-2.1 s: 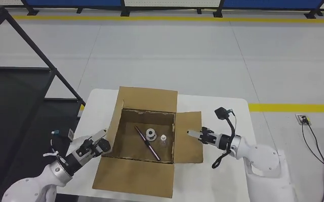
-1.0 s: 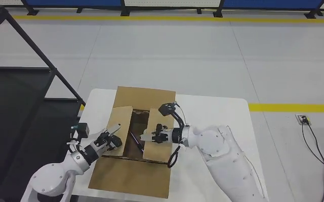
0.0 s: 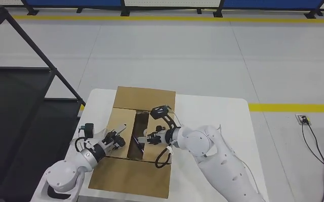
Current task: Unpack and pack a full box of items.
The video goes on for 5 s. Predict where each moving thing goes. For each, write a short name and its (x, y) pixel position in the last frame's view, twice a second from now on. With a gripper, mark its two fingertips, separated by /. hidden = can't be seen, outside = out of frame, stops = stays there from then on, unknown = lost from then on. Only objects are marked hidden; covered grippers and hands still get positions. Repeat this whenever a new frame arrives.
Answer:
brown cardboard box: (139, 139) (139, 139) (139, 139) (139, 139) (139, 137) (139, 129) (139, 131) (138, 137) stops
robot's left gripper: (122, 140)/(125, 124) (103, 133)/(97, 119) (84, 163)/(84, 151) (96, 178)/(97, 171) (97, 174)/(89, 167) (99, 164)/(88, 156) (102, 149)/(91, 137) (111, 140)/(106, 128) (117, 136)/(116, 122) (120, 135)/(121, 122) (99, 128)/(93, 113)
robot's right gripper: (137, 140)/(159, 130) (139, 131)/(162, 121) (147, 116)/(169, 112) (169, 95)/(188, 101) (166, 97)/(181, 105) (166, 94)/(173, 101) (167, 92)/(171, 95) (160, 109)/(168, 107) (155, 117)/(166, 121) (150, 121)/(160, 128) (155, 124)/(164, 132)

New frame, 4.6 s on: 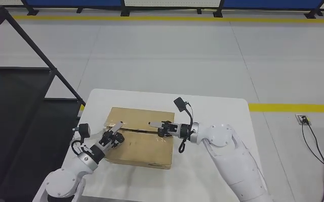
clear packing tape strip: (87, 138) (87, 139) (87, 140) (85, 142) (85, 141) (73, 133) (68, 119) (83, 112) (108, 113) (125, 124) (139, 132)
robot's left gripper: (120, 135)/(121, 122) (91, 130)/(82, 114) (83, 138)/(72, 121) (93, 152)/(87, 132) (98, 145)/(87, 125) (88, 132)/(70, 115) (85, 122)/(67, 107) (92, 118)/(80, 107) (103, 119)/(100, 110) (113, 121)/(112, 112) (117, 121)/(117, 112)
robot's right gripper: (150, 123)/(160, 130) (155, 125)/(164, 133) (154, 124)/(163, 131) (151, 124)/(161, 131) (151, 126)/(161, 133) (151, 127)/(161, 134) (153, 127)/(162, 134) (154, 127)/(162, 134) (154, 127)/(163, 132) (159, 127)/(167, 131) (172, 126)/(178, 128)

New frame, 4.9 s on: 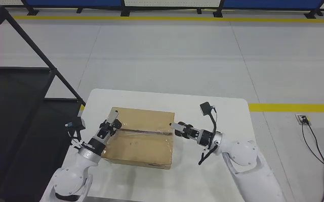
brown cardboard box: (138, 138) (138, 138) (138, 138) (139, 138) (143, 139) (150, 139) (155, 140) (157, 140) stops
clear packing tape strip: (139, 132) (138, 132) (138, 133) (139, 134) (143, 135) (150, 137) (154, 138) (157, 138) stops
robot's left gripper: (116, 121)/(116, 111) (119, 120)/(118, 110) (94, 120)/(83, 107) (89, 126)/(81, 111) (103, 133)/(99, 117) (112, 136)/(109, 121) (119, 138)/(116, 124) (103, 135)/(94, 119) (102, 134)/(93, 119) (103, 134)/(95, 118) (104, 133)/(96, 117)
robot's right gripper: (171, 124)/(176, 127) (159, 128)/(165, 129) (145, 122)/(156, 128) (140, 126)/(154, 131) (137, 126)/(151, 131) (132, 128)/(146, 133) (124, 129)/(138, 134) (116, 131)/(129, 136) (116, 133)/(129, 138) (123, 135)/(136, 139) (137, 133)/(150, 138)

